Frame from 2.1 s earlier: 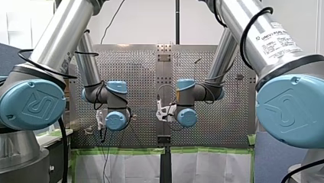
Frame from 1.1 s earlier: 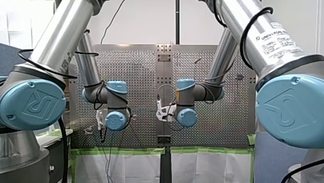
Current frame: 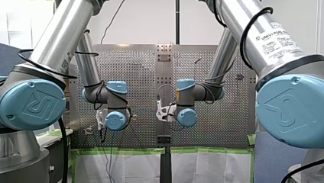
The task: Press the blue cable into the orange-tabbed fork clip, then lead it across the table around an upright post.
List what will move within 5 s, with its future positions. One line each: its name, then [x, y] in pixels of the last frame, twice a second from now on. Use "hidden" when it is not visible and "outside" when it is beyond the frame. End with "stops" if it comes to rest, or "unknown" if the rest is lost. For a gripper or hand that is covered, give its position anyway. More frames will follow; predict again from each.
robot's right gripper: [174, 108] [174, 108] [174, 108] [174, 108] [174, 108] [174, 108] [174, 108] [174, 108] [174, 108] [174, 118] [174, 123]

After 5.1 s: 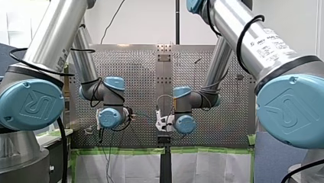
blue cable: [119, 132] [119, 131] [119, 134] [118, 136] [118, 138] [117, 140] [117, 139] [117, 138] [117, 137] [118, 136] [119, 134]
robot's left gripper: [130, 113] [127, 112] [125, 115] [123, 118] [120, 122] [112, 132] [110, 132] [112, 130] [113, 128] [115, 125] [116, 124]
robot's right gripper: [174, 120] [168, 109] [170, 117] [168, 124] [166, 128] [166, 123] [168, 123] [170, 123] [170, 122] [173, 121] [176, 116]

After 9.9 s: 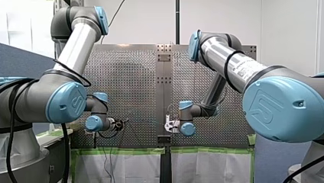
blue cable: [122, 134] [122, 134] [123, 134] [124, 133] [124, 133] [125, 133] [125, 133] [125, 133] [125, 133] [127, 129] [128, 123]
robot's left gripper: [122, 125] [124, 126] [132, 121] [139, 118] [135, 117] [131, 124] [132, 122] [131, 122] [131, 122] [136, 115] [140, 106]
robot's right gripper: [178, 123] [178, 124] [178, 124] [179, 124] [180, 125] [180, 125] [181, 125] [181, 125] [181, 126] [182, 121] [179, 110]

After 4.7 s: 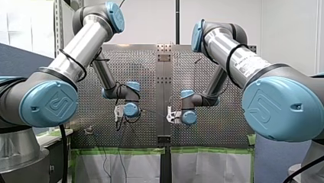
blue cable: [128, 126] [128, 121] [129, 114] [130, 106] [131, 99] [132, 94] [133, 90] [137, 91] [140, 93] [144, 94] [146, 95]
robot's left gripper: [138, 111] [141, 102] [139, 93] [138, 75] [139, 60] [141, 50] [148, 49] [160, 53] [165, 43] [173, 45] [179, 48]
robot's right gripper: [181, 117] [178, 106] [176, 95] [175, 81] [176, 64] [181, 46] [193, 42] [199, 43] [204, 45] [210, 45] [216, 47]

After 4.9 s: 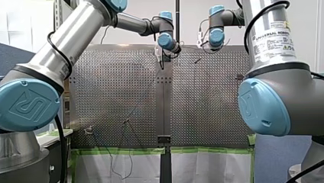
blue cable: [146, 95] [147, 96] [148, 98] [150, 100] [150, 103] [152, 104] [153, 103] [155, 102] [158, 102] [161, 101] [164, 100]
robot's left gripper: [178, 49] [181, 44] [182, 49] [184, 55] [187, 68] [188, 73] [188, 73] [187, 73] [187, 73] [184, 75] [183, 75]
robot's right gripper: [215, 46] [218, 50] [220, 50] [221, 54] [218, 63] [217, 74] [215, 89] [219, 107] [226, 116] [230, 127] [239, 138]

